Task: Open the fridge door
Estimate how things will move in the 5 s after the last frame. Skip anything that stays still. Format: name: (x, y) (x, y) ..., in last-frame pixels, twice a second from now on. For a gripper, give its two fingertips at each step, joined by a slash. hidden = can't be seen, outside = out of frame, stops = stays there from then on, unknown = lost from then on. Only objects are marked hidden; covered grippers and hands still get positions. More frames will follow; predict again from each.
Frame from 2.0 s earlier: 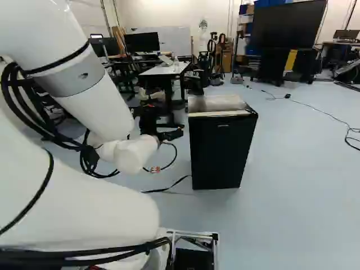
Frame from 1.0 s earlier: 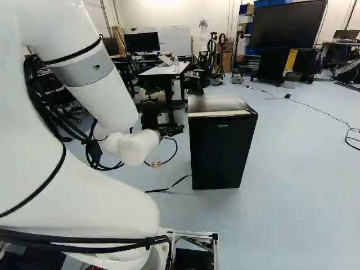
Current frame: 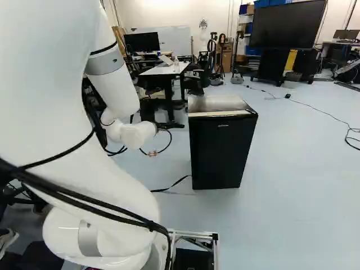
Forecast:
robot's right gripper: (151, 123)/(174, 123) (154, 123)/(175, 125) (161, 124)/(180, 128) (169, 126)/(187, 131) (177, 127)/(194, 134) (183, 127)/(198, 136) (184, 124)/(198, 134) (180, 121)/(193, 131) (183, 120)/(196, 130) (185, 119)/(198, 130) (187, 120)/(200, 130)

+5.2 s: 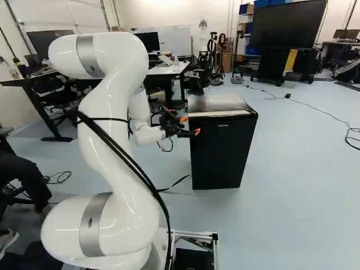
black mini fridge door: (220, 150) (220, 150) (220, 152) (224, 158) (228, 163) (231, 165) (234, 168) (237, 169) (237, 169) (243, 171) (253, 173)
robot's right gripper: (188, 120)/(201, 131) (189, 121)/(202, 132) (191, 123)/(204, 134) (199, 131)/(210, 145) (210, 148)/(216, 167) (214, 158)/(217, 181) (215, 156)/(218, 179) (220, 154)/(222, 177) (232, 154)/(231, 177) (245, 156)/(242, 180) (260, 159)/(254, 184)

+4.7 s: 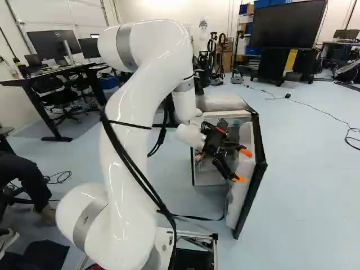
black mini fridge door: (246, 172) (258, 174) (266, 174) (270, 174) stops
robot's right gripper: (251, 157)/(247, 182) (267, 160)/(259, 185) (284, 163)/(274, 190) (299, 168)/(286, 195) (290, 166)/(283, 194) (276, 160)/(278, 189) (261, 154)/(269, 181) (244, 150)/(257, 173) (241, 148)/(255, 171) (235, 144)/(250, 165) (223, 137)/(241, 154)

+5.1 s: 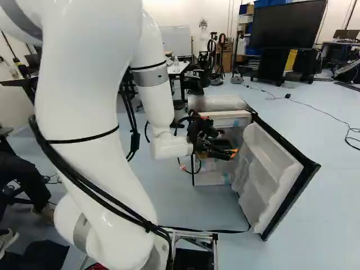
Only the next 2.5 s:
robot's right gripper: (220, 135)/(238, 152) (200, 128)/(221, 140) (180, 125)/(203, 133) (165, 126)/(189, 130) (157, 128)/(182, 129) (155, 129)/(180, 129)

